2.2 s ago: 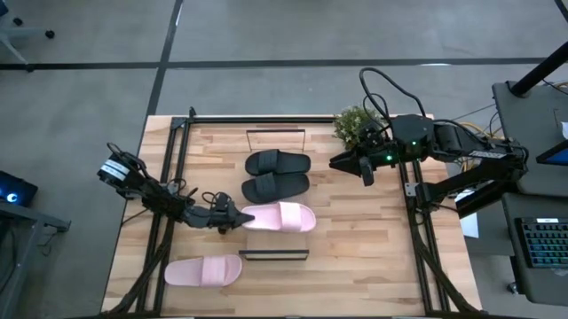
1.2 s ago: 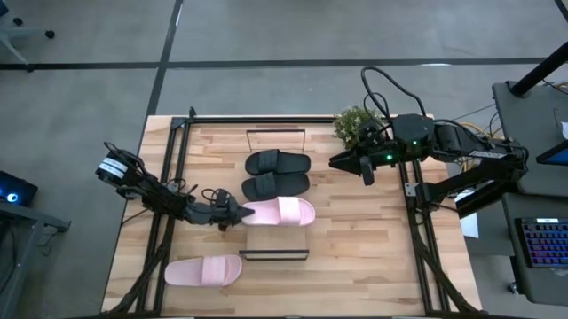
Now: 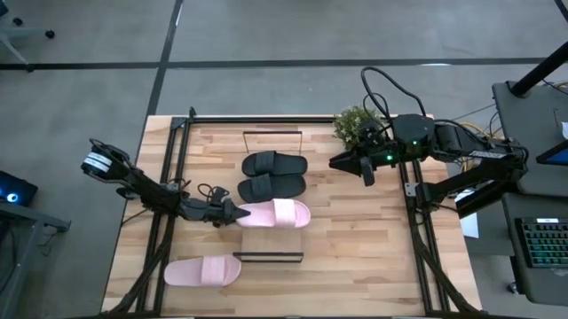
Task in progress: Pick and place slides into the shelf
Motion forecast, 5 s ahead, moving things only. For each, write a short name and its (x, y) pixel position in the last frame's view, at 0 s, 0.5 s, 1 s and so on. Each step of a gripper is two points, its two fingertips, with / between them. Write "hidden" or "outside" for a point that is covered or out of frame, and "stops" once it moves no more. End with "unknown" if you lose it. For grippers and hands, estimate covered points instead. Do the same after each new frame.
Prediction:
robot's left gripper: (250, 218)/(252, 215) (249, 217)/(253, 214) (240, 214)/(243, 213) (235, 205)/(235, 204) (227, 194)/(222, 199) (205, 183)/(193, 193) (201, 201)/(194, 208) (192, 222)/(192, 227) (185, 232)/(191, 236) (186, 243)/(193, 246) (194, 261)/(202, 263)

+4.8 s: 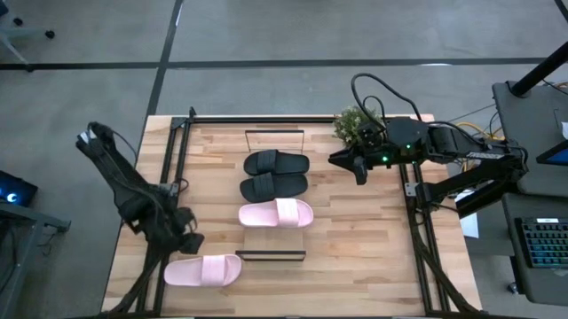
pink slide sandal: (203, 271) (203, 271) (204, 271) (206, 271) (207, 271) (201, 263) (197, 249) (195, 237) (201, 229) (217, 215) (242, 220)
robot's left gripper: (187, 250)/(195, 253) (202, 268)/(210, 270) (203, 272)/(212, 275) (213, 276)/(220, 278) (214, 275)/(217, 276) (207, 268)/(207, 268) (198, 246)/(198, 246) (201, 240)/(201, 240) (208, 231)/(208, 231) (222, 216)/(222, 216) (249, 220)/(249, 220)

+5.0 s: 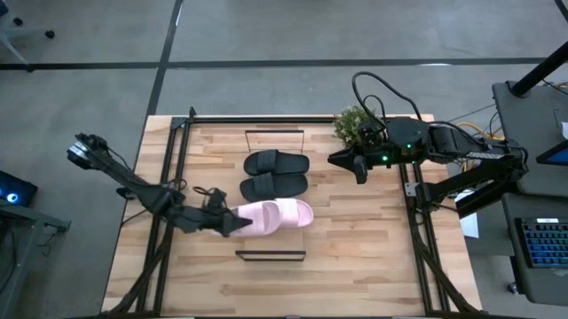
pink slide sandal: (242, 220) (256, 229) (270, 238) (271, 238) (275, 237) (277, 238) (276, 239) (273, 239) stops
robot's left gripper: (249, 220)/(249, 220) (272, 230)/(272, 230) (279, 240)/(279, 240) (283, 237)/(283, 237) (285, 238)/(285, 238) (290, 241)/(290, 241) (291, 240)/(291, 240) (287, 241)/(291, 242) (281, 238)/(286, 240) (275, 235)/(280, 237) (274, 217)/(276, 222)

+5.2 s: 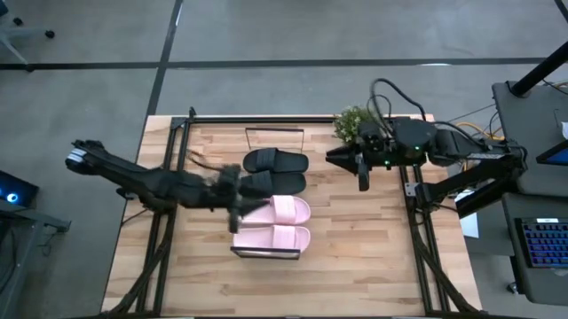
robot's left gripper: (266, 192)/(266, 199) (214, 142)/(215, 151) (184, 155)/(184, 155) (211, 167)/(211, 167) (194, 158)/(194, 158) (200, 168)/(200, 168) (217, 179)/(217, 179) (222, 187)/(222, 187) stops
robot's right gripper: (326, 159)/(326, 156) (325, 159)/(325, 155) (333, 150)/(333, 149) (328, 150)/(328, 149) (319, 153)/(319, 152) (318, 153)/(318, 152) (315, 151)/(315, 150) (296, 156)/(296, 155) (294, 155)/(294, 154) (324, 144)/(325, 143) (349, 166)/(349, 166)

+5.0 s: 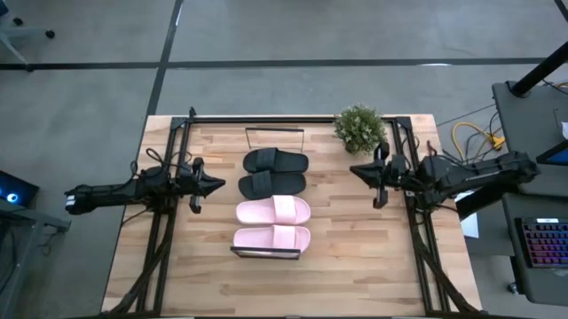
robot's right gripper: (349, 166)/(349, 166) (357, 165)/(357, 165) (357, 158)/(357, 158) (365, 168)/(365, 168) (363, 183)/(363, 183) (360, 185)/(360, 185) stops

